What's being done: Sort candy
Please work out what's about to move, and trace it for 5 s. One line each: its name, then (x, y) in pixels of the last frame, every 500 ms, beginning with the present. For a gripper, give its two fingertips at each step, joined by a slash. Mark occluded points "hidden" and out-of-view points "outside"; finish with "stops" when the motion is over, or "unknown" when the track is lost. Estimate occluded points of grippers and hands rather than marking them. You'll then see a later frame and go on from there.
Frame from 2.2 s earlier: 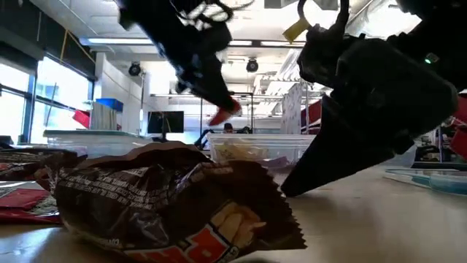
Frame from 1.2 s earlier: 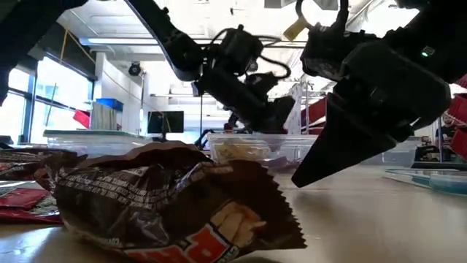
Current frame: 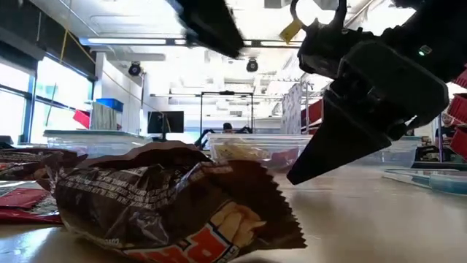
red candy packet: hidden hidden hidden hidden hidden hidden hidden hidden hidden (116, 86) (238, 98)
large red candy bag: (23, 203) (23, 203) (23, 203) (23, 195) stops
left gripper: (243, 50)/(237, 58) outside outside (64, 167)/(18, 169) outside outside outside outside outside (135, 73)/(126, 79) (251, 88)/(245, 92)
right gripper: (293, 184)/(287, 177) (296, 183)/(289, 175) (295, 182)/(288, 175) (311, 177)/(304, 168) (322, 169)/(314, 160) (325, 167)/(318, 158) (326, 169)/(319, 160) (328, 172)/(321, 162) (326, 169)/(318, 158) (317, 154)/(310, 140) (366, 196)/(356, 184)

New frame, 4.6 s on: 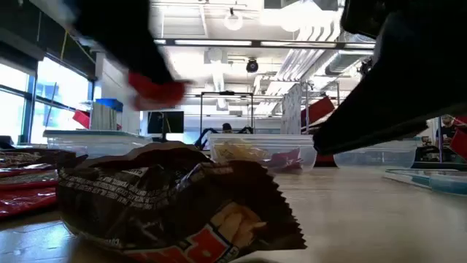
red candy packet: (156, 91) (259, 100) (271, 104) (283, 149) (287, 155) (289, 158) stops
left gripper: (171, 80)/(163, 84) (271, 91)/(266, 94) (281, 98)/(276, 100) (285, 132)/(277, 137) (274, 88)/(262, 95) (267, 62)/(253, 70) outside outside outside outside outside
right gripper: (320, 153)/(313, 140) (378, 207)/(366, 195) (328, 210)/(320, 193) (310, 201)/(305, 185) (309, 202)/(304, 186) (308, 202)/(303, 187) (308, 202)/(302, 188) (307, 202)/(301, 190) stops

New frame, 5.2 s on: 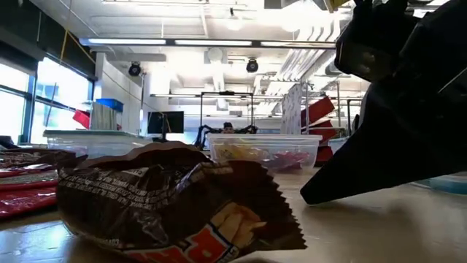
red candy packet: hidden hidden hidden hidden hidden (158, 80) (277, 93) (293, 123) (291, 153) hidden hidden
left gripper: outside outside outside outside outside (162, 67)/(151, 73) (280, 89)/(275, 94) (294, 115)/(287, 118) (278, 124)/(266, 126) (214, 84)/(210, 87) outside
right gripper: (307, 204)/(301, 192) (307, 205)/(301, 192) (307, 205)/(301, 192) (307, 204)/(300, 192) (306, 204)/(300, 192) (306, 203)/(299, 191) (300, 199)/(293, 188) (288, 194)/(282, 183) (277, 193)/(272, 180) (271, 190)/(266, 177) (264, 187)/(260, 175)

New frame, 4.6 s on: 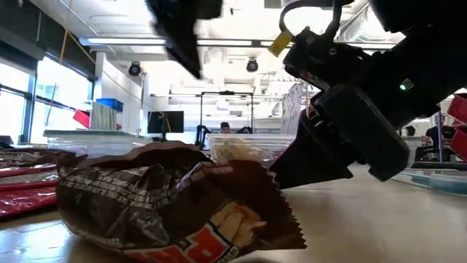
red candy packet: hidden hidden hidden hidden hidden hidden (36, 123) (184, 67) (256, 109) (279, 134) (281, 147)
left gripper: (201, 76)/(198, 79) outside outside outside outside outside outside (193, 65)/(188, 71) (265, 109)/(261, 114) (286, 131)/(280, 135) (285, 142)/(272, 145)
right gripper: (269, 189)/(265, 176) (263, 187)/(258, 174) (257, 185)/(252, 173) (257, 185)/(252, 173) (277, 196)/(272, 182) (280, 200)/(275, 188) (281, 200)/(275, 188) (279, 197)/(274, 185) (278, 194)/(274, 181) (280, 196)/(275, 183) (281, 197)/(276, 185)

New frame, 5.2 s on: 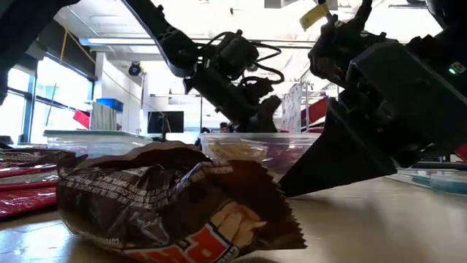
red candy packet: hidden hidden hidden hidden hidden hidden hidden (4, 145) (134, 110) (247, 91) (276, 127)
left gripper: (282, 144)/(266, 147) outside outside outside outside outside outside outside outside (251, 88)/(247, 92) (282, 124)/(277, 129)
right gripper: (282, 198)/(277, 186) (278, 197)/(272, 181) (274, 196)/(268, 177) (268, 194)/(260, 169) (252, 188)/(241, 164) (255, 191)/(240, 166) (265, 195)/(251, 170) (275, 199)/(263, 174) (293, 203)/(280, 184) (310, 202)/(301, 191) (308, 178)/(315, 197)

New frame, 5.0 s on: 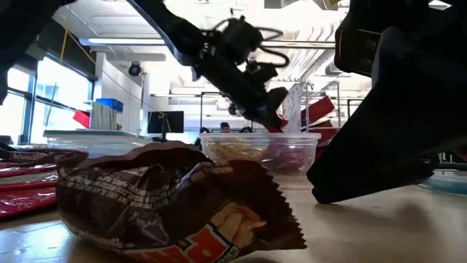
red candy packet: (276, 127) (271, 147) (271, 151) stops
red candy packet: hidden hidden hidden hidden hidden hidden hidden hidden (12, 82) (127, 71) (249, 86)
left gripper: (282, 124)/(277, 129) (286, 139)/(268, 143) (263, 114)/(256, 119) (138, 110)/(114, 106) outside outside outside outside (10, 73)/(2, 82) (133, 66)/(126, 74) (257, 83)/(252, 88)
right gripper: (308, 178)/(315, 197) (309, 180)/(314, 197) (307, 182)/(311, 198) (294, 193)/(287, 187) (276, 191)/(269, 178) (277, 195)/(271, 180) (277, 195)/(271, 180) (268, 192)/(261, 175) (273, 191)/(263, 174) (332, 196)/(318, 186) (385, 203)/(372, 192)

